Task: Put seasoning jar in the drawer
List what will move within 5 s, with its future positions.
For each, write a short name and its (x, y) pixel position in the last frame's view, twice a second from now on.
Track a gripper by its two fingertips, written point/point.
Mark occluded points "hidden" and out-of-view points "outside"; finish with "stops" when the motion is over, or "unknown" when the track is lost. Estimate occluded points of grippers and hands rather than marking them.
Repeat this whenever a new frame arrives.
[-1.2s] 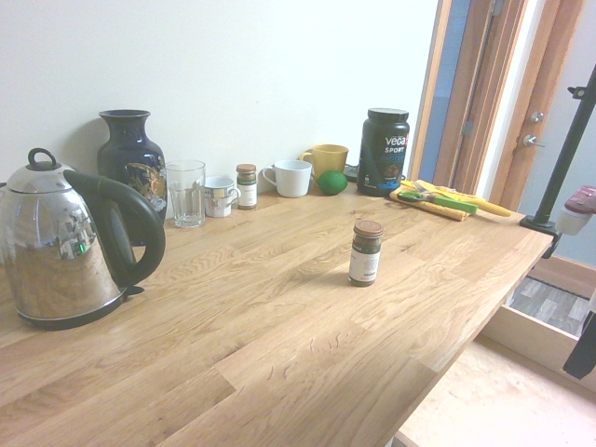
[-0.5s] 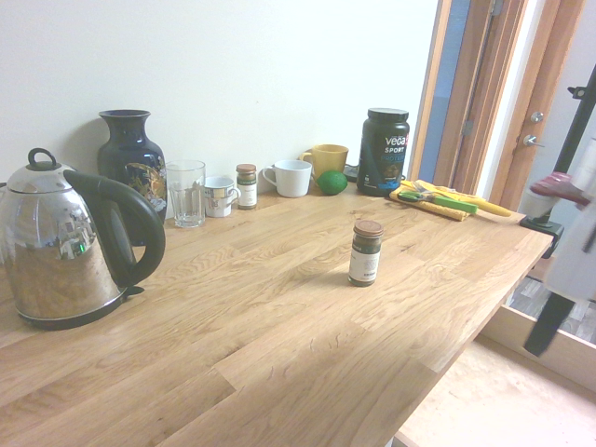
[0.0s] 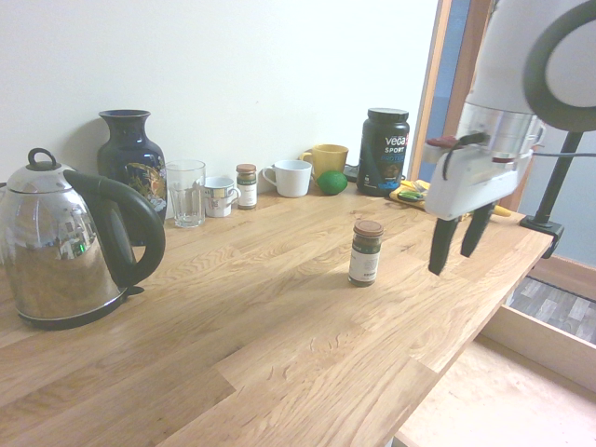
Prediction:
seasoning jar with copper lid: (365, 253) (365, 253) (365, 253) (366, 253) (368, 253) (374, 244) (383, 229) (422, 229) (507, 250) (571, 322) (554, 379)
robot gripper: (434, 273)/(465, 255) (382, 268)/(414, 250) (353, 274)/(386, 257) (349, 277)/(379, 262) (356, 276)/(380, 264) (363, 267)/(385, 257) (371, 253)/(392, 244) (409, 254)/(429, 244) (492, 279)/(508, 264) (562, 356)/(572, 334) (543, 409)/(553, 389)

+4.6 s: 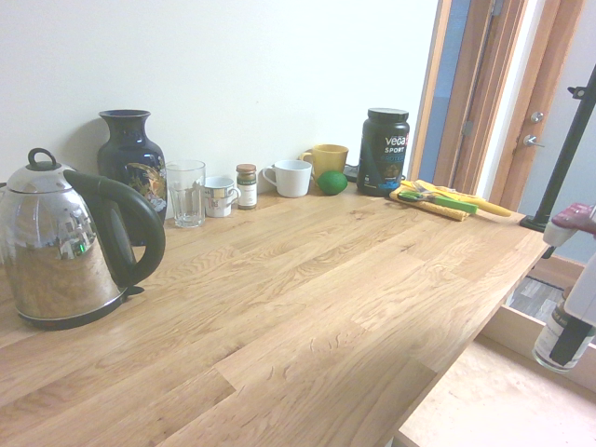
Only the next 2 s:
seasoning jar with copper lid: (567, 330) (551, 391) (546, 435) (549, 438) (550, 440)
robot gripper: (558, 363)/(568, 342) (539, 421)/(549, 400) (534, 445)/(545, 441) (527, 445)/(544, 434) (522, 445)/(543, 430)

